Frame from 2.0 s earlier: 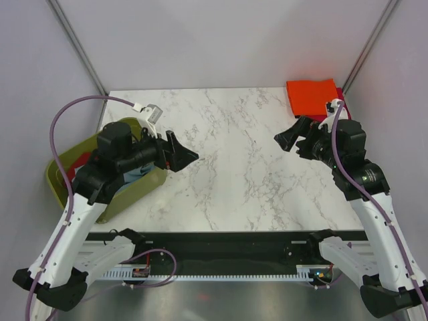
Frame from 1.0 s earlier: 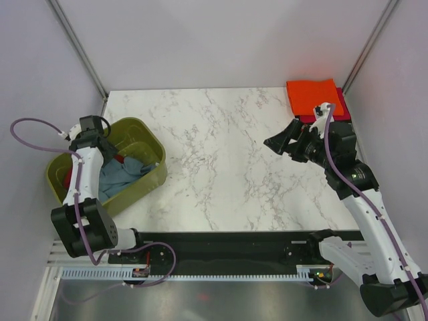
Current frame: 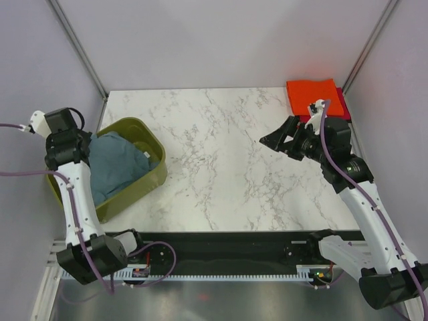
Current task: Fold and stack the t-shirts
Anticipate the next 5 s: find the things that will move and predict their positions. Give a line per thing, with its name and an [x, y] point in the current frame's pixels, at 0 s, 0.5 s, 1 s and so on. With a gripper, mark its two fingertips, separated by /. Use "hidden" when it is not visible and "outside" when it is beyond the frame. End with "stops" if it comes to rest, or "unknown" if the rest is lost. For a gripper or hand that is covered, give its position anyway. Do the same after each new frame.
blue-grey t-shirt: [115, 166] [129, 84] [196, 151] [237, 194] [237, 194] [237, 194] [237, 194] [237, 194] [238, 194] [250, 194] [255, 199]
robot's left gripper: [81, 139]/[81, 139] [135, 39]/[135, 39] [198, 113]/[199, 113] [197, 175]/[207, 175] [219, 215]/[229, 220] [231, 227]/[242, 235] [238, 227]/[248, 235] [234, 223]/[244, 230] [238, 224]/[238, 224] [241, 216]/[241, 216] [234, 230]/[241, 236]
robot's right gripper: [261, 140]/[276, 146] [262, 140]/[277, 145] [270, 144]/[286, 148] [278, 170]/[296, 181] [288, 168]/[299, 178] [292, 169]/[298, 177] [298, 170]/[303, 176] [299, 171]/[300, 173] [298, 172]/[298, 172] [321, 144]/[321, 144] [311, 174]/[311, 174]

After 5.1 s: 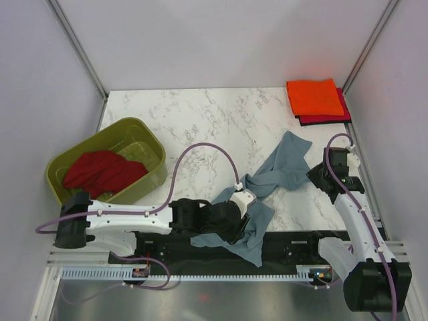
blue-grey t-shirt: [255, 199] [255, 199] [253, 197] [251, 192] [250, 183] [250, 183] [250, 183] [250, 183] [250, 183] [250, 183] [256, 172]
robot's left gripper: [237, 229]/[243, 236] [254, 238]/[260, 250] [242, 210]/[249, 217] [235, 181]/[242, 185] [246, 179]/[251, 183] [240, 193]/[242, 195] [242, 192]/[248, 197] [245, 194]/[249, 202] [248, 196]/[251, 207] [248, 198]/[248, 198] [242, 175]/[242, 175]
robot's right gripper: [309, 175]/[309, 175] [304, 176]/[304, 176] [303, 173]/[303, 173] [302, 167]/[302, 167] [298, 164]/[298, 164] [295, 162]/[295, 162] [295, 160]/[295, 160] [295, 159]/[295, 159] [295, 159]/[295, 159] [295, 159]/[295, 159] [300, 151]/[300, 151]

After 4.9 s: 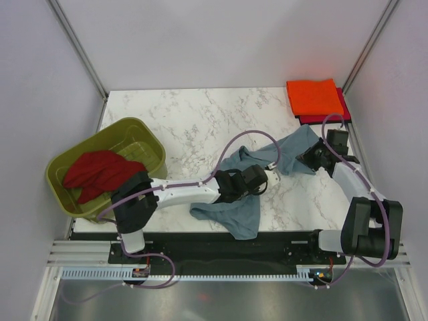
blue-grey t-shirt: [250, 183] [272, 138] [267, 146] [269, 169] [280, 178] stops
robot's left gripper: [243, 184]/[243, 184] [244, 92]/[244, 92] [201, 122]/[201, 122] [203, 163]/[203, 163] [219, 185]/[219, 185] [210, 181]/[218, 186] [204, 186]/[215, 187] [192, 189]/[204, 186] [195, 191]/[206, 185] [198, 192]/[207, 186] [202, 186]/[203, 186]
robot's right gripper: [297, 157]/[297, 157] [335, 83]/[335, 83] [353, 119]/[353, 119] [369, 125]/[369, 125] [349, 151]/[349, 151] [346, 148]/[346, 148] [340, 145]/[340, 145] stops

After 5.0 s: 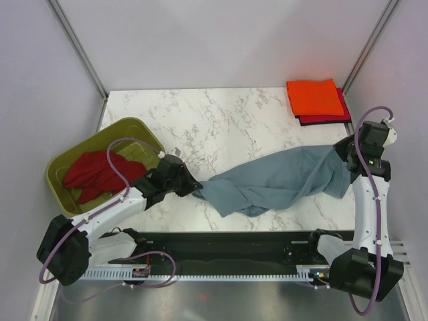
blue-grey t-shirt: [282, 179] [265, 157] [266, 171] [276, 162] [268, 140] [256, 117] [257, 149] [261, 156] [259, 156] [257, 149] [255, 132]
robot's left gripper: [201, 186]/[201, 186] [197, 118]/[197, 118] [153, 127]/[153, 127] [204, 57]/[204, 57] [177, 17]/[177, 17] [182, 123]/[182, 123] [188, 172]/[188, 172] [187, 181]/[187, 181] [191, 183]/[191, 183] [194, 171]/[194, 171] [173, 84]/[173, 84]
robot's right gripper: [337, 145]/[337, 145] [368, 104]/[368, 104] [427, 127]/[427, 127] [383, 69]/[383, 69] outside [365, 131]/[365, 131] [368, 174]/[368, 174] [374, 187]/[374, 187] [350, 195]/[350, 195] [346, 180]/[346, 180] outside

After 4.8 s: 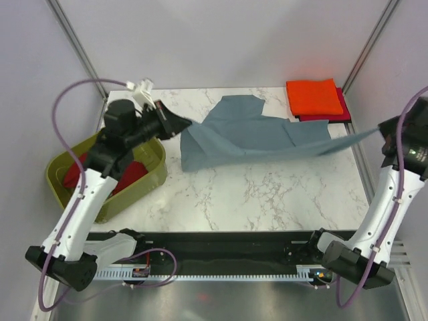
blue-grey t-shirt: [254, 136] [257, 122] [274, 183] [274, 124] [277, 71] [262, 110] [256, 148] [257, 151] [259, 155] stops
robot's left gripper: [190, 122]/[190, 122] [123, 85]/[123, 85] [147, 74]/[147, 74] [188, 29]/[188, 29] [152, 8]/[152, 8] [170, 119]/[170, 119] [182, 170]/[182, 170] [187, 173]/[187, 173] [189, 179]/[189, 179] [188, 181]/[188, 181] [194, 172]/[194, 172]
robot's right gripper: [389, 125]/[389, 125] outside outside [391, 50]/[391, 50] outside [381, 124]/[381, 124] [367, 177]/[367, 177] [366, 184]/[366, 184] [376, 194]/[376, 194] [374, 193]/[374, 193] [360, 174]/[360, 174]

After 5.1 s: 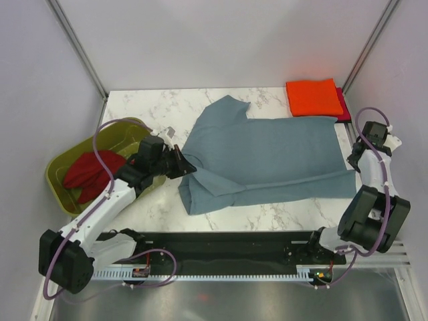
robot's left gripper: [195, 169]/[195, 169] [194, 163]/[194, 163] [195, 160]/[195, 160] [193, 157]/[193, 157] [193, 146]/[199, 145] [208, 179]/[213, 180] [199, 194]/[204, 195] [193, 193]/[198, 194] [200, 183]/[206, 184] [199, 167]/[206, 167] [195, 195]/[202, 196]
robot's right gripper: [357, 169]/[357, 169] [346, 156]/[346, 156] [346, 158]/[346, 158] [346, 159]/[346, 159] [345, 152]/[348, 155] [339, 171]/[340, 172] [346, 193]/[347, 193] [353, 189]/[354, 190] [351, 180]/[353, 182] [355, 192]/[356, 193] [340, 176]/[343, 181]

